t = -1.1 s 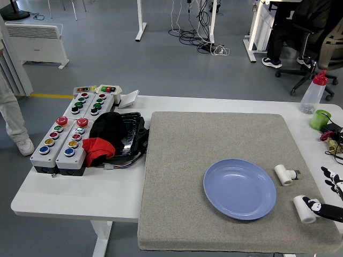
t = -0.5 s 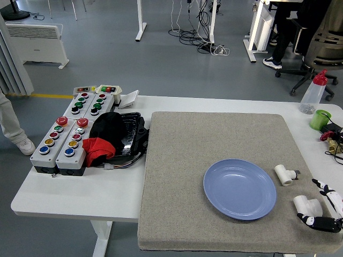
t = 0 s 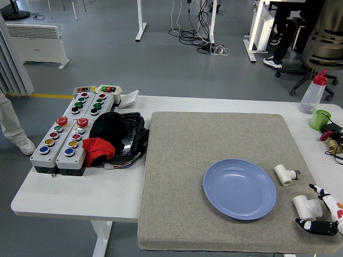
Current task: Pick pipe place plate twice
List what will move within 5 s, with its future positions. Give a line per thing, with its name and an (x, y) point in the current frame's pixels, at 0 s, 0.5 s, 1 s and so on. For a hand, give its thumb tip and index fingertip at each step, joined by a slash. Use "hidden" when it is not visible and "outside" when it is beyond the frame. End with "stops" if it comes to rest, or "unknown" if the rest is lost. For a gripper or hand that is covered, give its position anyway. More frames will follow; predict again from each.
large white pipe tee fitting: (307, 209) (311, 206) (312, 200) (299, 175) (251, 174) (248, 178) (255, 177) stops
white and black robot hand: (296, 220)/(310, 185) (305, 215)/(309, 188) (307, 209)/(308, 187) (293, 184)/(295, 162) (248, 183)/(245, 160) (246, 186)/(243, 157) (259, 181)/(261, 145) (284, 177)/(288, 143) (283, 185)/(286, 154) (280, 185)/(283, 157) (281, 186)/(282, 161)

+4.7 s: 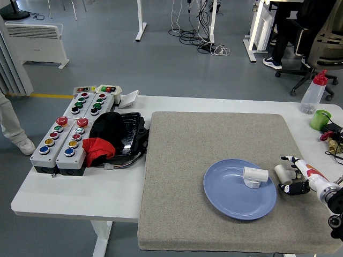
small white pipe tee with metal thread: (286, 175) (288, 175) (291, 167) (263, 158) (242, 173) (233, 188) (227, 194) (224, 196) stops
white and black robot hand: (279, 185)/(281, 158) (283, 186)/(283, 163) (286, 178)/(287, 154) (260, 172)/(257, 144) (241, 188)/(233, 159) (234, 203)/(223, 175) (232, 204)/(223, 172) (243, 177)/(243, 142) outside outside outside

